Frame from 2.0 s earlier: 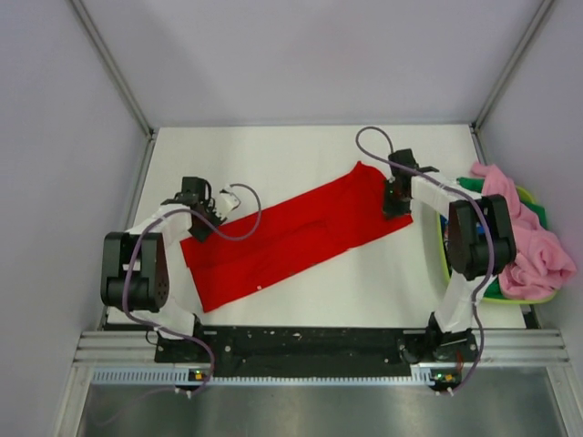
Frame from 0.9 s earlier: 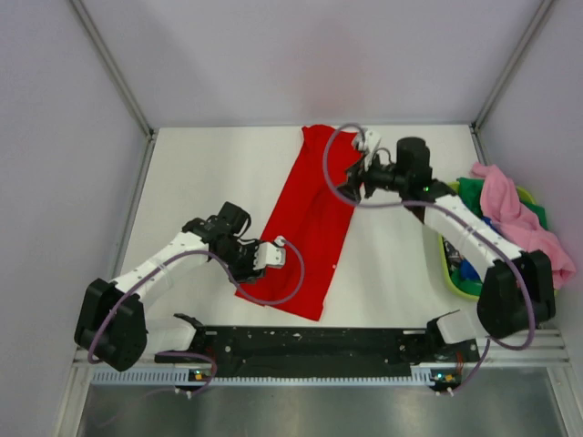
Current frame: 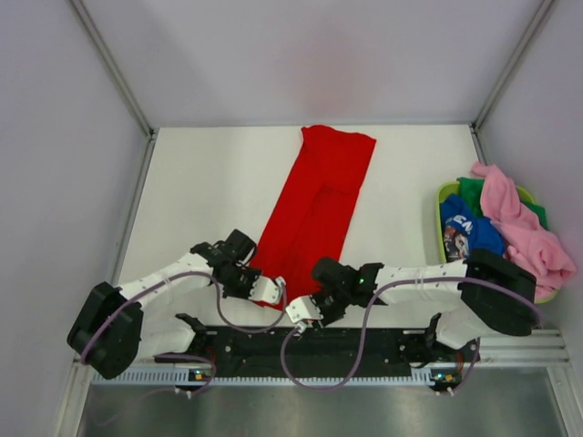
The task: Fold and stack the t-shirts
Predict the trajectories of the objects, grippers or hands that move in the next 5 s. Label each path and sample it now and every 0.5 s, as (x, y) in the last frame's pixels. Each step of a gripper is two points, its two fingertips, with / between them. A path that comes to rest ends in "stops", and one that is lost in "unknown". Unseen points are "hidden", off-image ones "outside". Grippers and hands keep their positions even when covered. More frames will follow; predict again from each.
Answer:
red teddy bear t-shirt: (312, 220) (315, 209) (319, 197) (321, 190) (322, 188) (322, 188) (322, 188) (321, 196) (317, 220) (311, 243) (310, 228)
robot's left gripper: (247, 296)/(247, 296) (258, 288)/(258, 288) (282, 204)/(282, 204) (290, 181)/(290, 181) (285, 169)/(290, 179) (277, 176)/(281, 190) (279, 227)/(277, 242) (278, 232)/(278, 232) (271, 255)/(271, 255) (255, 282)/(255, 282) (266, 203)/(266, 203)
robot's right gripper: (318, 320)/(313, 311) (324, 291)/(324, 290) (343, 216)/(344, 216) (351, 198)/(351, 198) (356, 194)/(360, 191) (347, 206)/(356, 189) (339, 254)/(339, 237) (342, 242)/(342, 242) (342, 263)/(342, 262) (340, 286)/(340, 286) (345, 221)/(345, 221)

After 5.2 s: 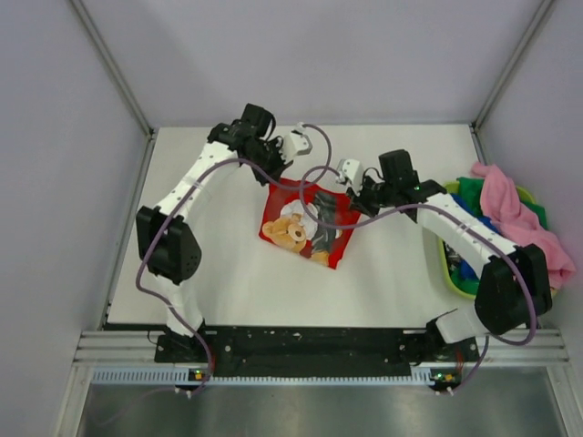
red teddy bear t-shirt: (309, 221) (316, 213) (320, 210) (325, 206) (325, 206) (325, 206) (325, 206) (325, 206) (321, 204) (294, 196) (208, 176)
robot's left gripper: (276, 182)/(276, 182) (292, 171)/(292, 171) (285, 143)/(295, 154) (297, 173)/(303, 180) (294, 197)/(300, 202) (288, 195)/(295, 201) (282, 214)/(288, 219) (275, 183)/(291, 188) (300, 195)/(304, 196) (269, 189)/(269, 189) (175, 171)/(175, 171)
robot's right gripper: (350, 207)/(351, 206) (358, 195)/(358, 194) (372, 172)/(383, 168) (349, 191)/(352, 190) (376, 191)/(378, 191) (336, 211)/(338, 211) (369, 236)/(371, 236) (368, 213)/(381, 214) (366, 208)/(395, 209) (372, 211)/(403, 210) (375, 211)/(405, 209)

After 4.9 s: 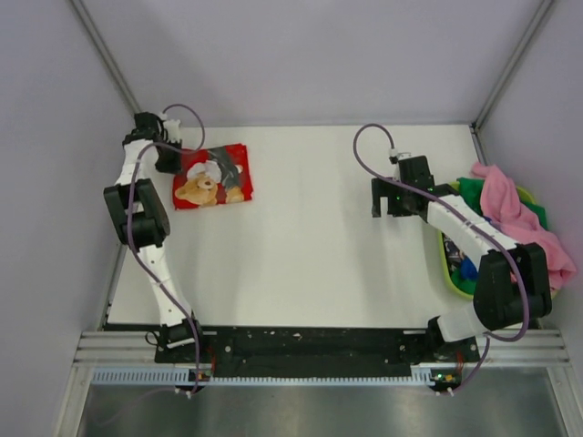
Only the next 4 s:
red teddy bear t-shirt: (212, 177) (185, 171) (183, 170) stops
robot's left gripper: (183, 173)/(183, 173) (145, 162)/(155, 165) (154, 167)/(170, 172) (226, 193)/(229, 196) (210, 193)/(217, 198) (221, 208)/(244, 227) (217, 236)/(241, 252) stops
robot's right gripper: (374, 211)/(405, 209) (376, 211)/(407, 208) (385, 202)/(417, 200) (387, 200)/(419, 198) (387, 199)/(420, 198) (386, 217)/(418, 216) (387, 229)/(419, 229) stops

